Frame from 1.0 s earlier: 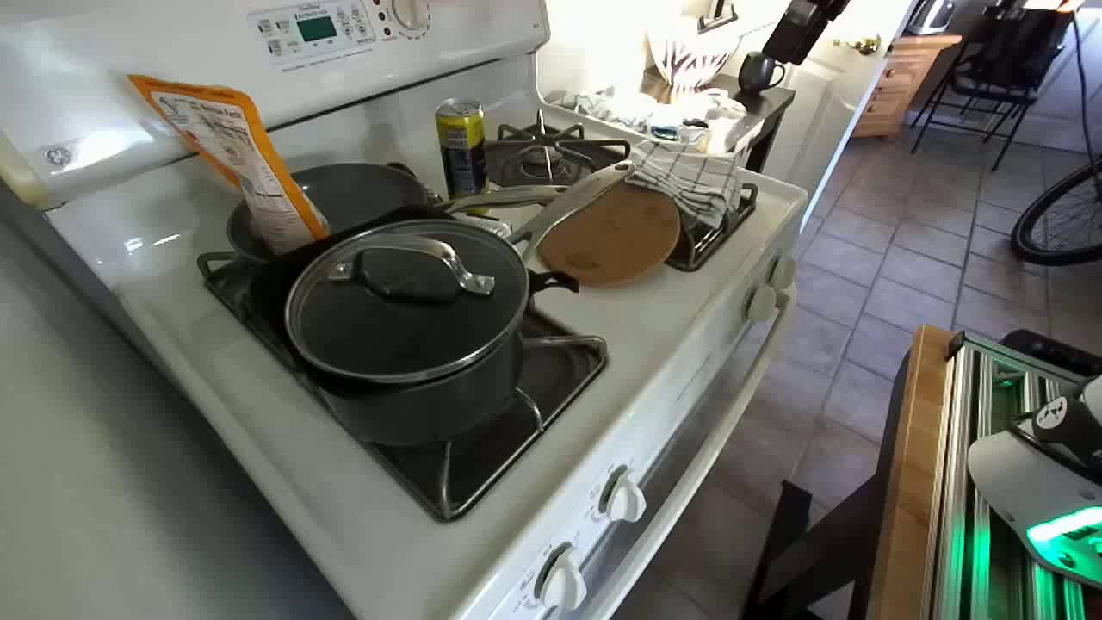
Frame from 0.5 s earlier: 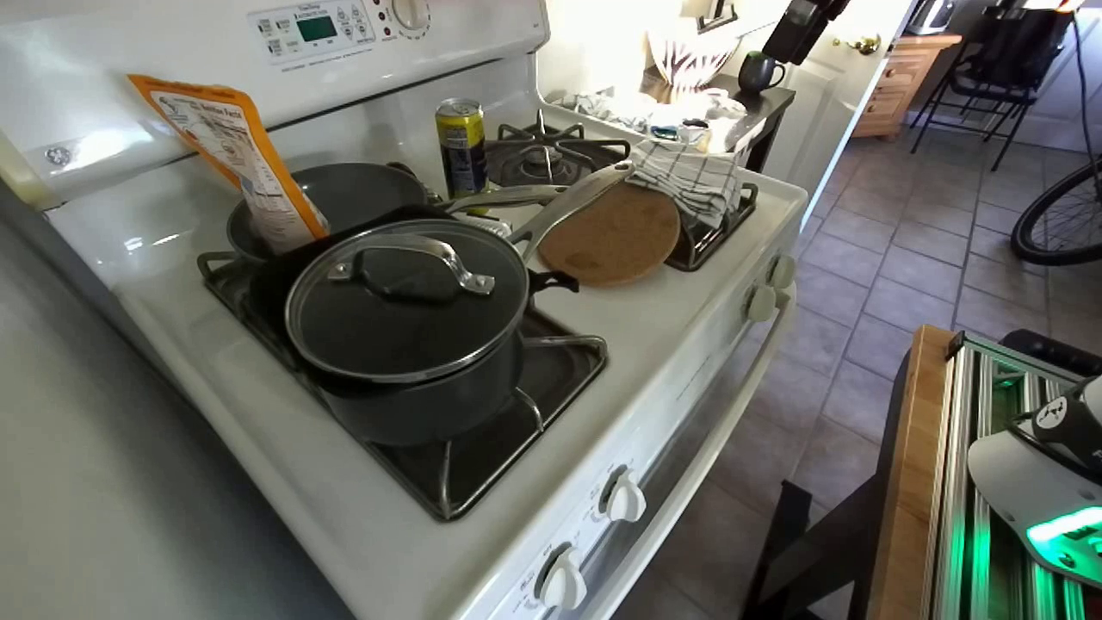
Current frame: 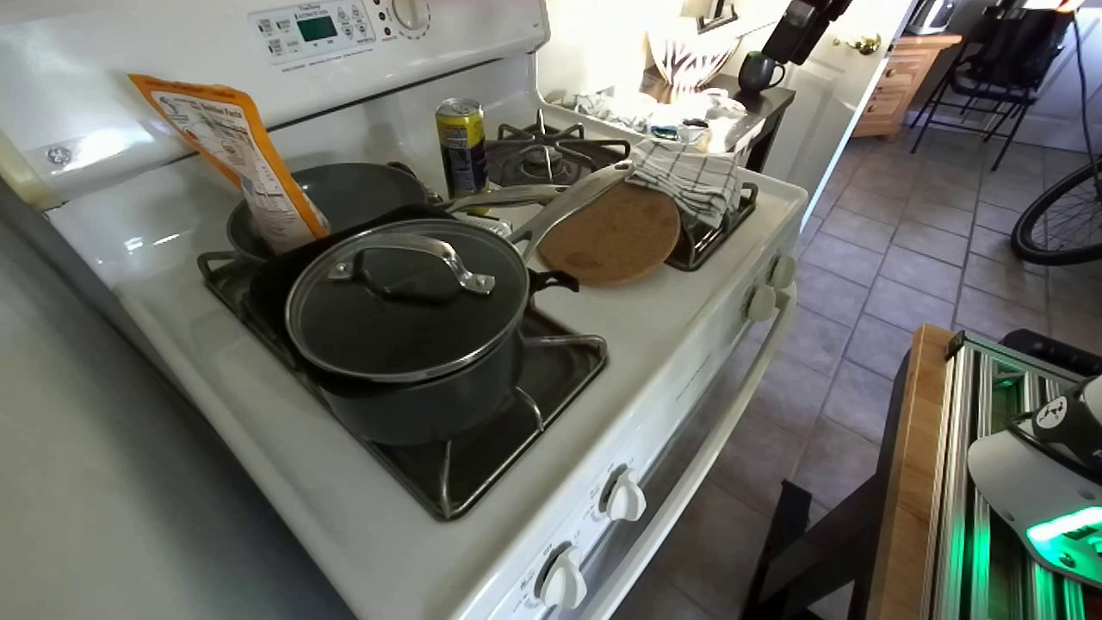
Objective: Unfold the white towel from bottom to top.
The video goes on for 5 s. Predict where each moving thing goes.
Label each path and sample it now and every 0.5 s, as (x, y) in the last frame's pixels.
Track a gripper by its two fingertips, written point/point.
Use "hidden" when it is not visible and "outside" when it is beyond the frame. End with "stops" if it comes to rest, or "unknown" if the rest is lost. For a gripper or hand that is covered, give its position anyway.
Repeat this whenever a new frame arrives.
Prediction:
gripper: (789, 60)/(773, 61) (823, 71)/(785, 65) (824, 84)/(777, 77) (817, 131)/(756, 120) (772, 174)/(718, 157) (769, 172)/(711, 152) (746, 179)/(705, 164) (734, 190)/(701, 178) (725, 187)/(712, 182) (721, 187)/(719, 186) (695, 122)/(693, 121)

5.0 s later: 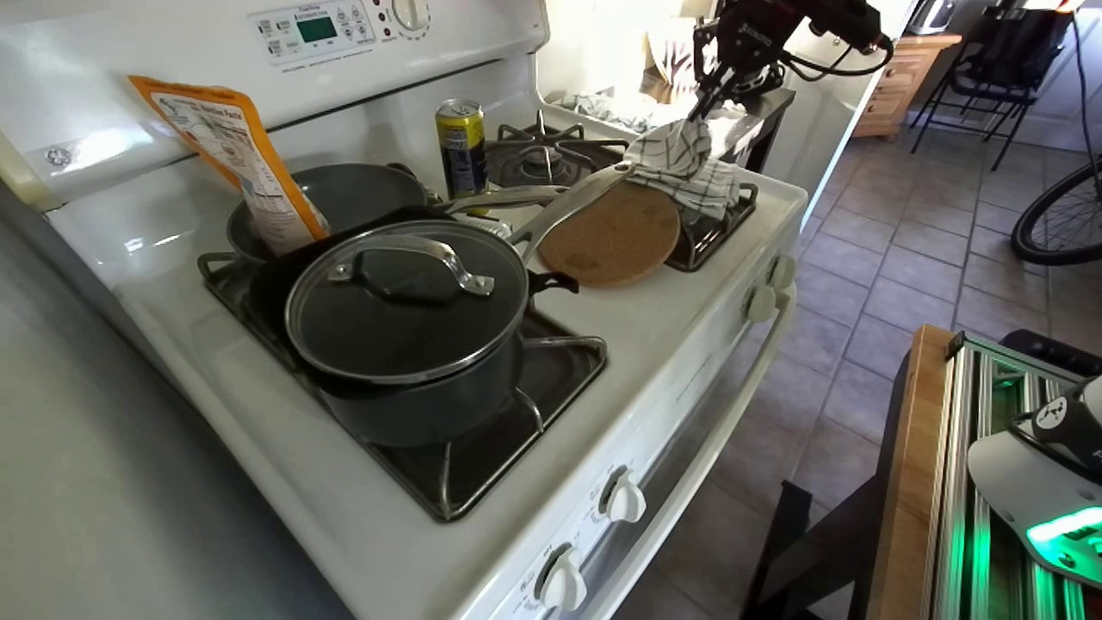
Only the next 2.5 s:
white checkered towel: (680, 167) (674, 163) (659, 155) (632, 148) (616, 156) (606, 162)
gripper: (695, 122)/(693, 121) (668, 104)/(666, 103) (616, 77)/(614, 75) (552, 93)/(550, 92) (530, 126)/(518, 116) (574, 105)/(536, 74)

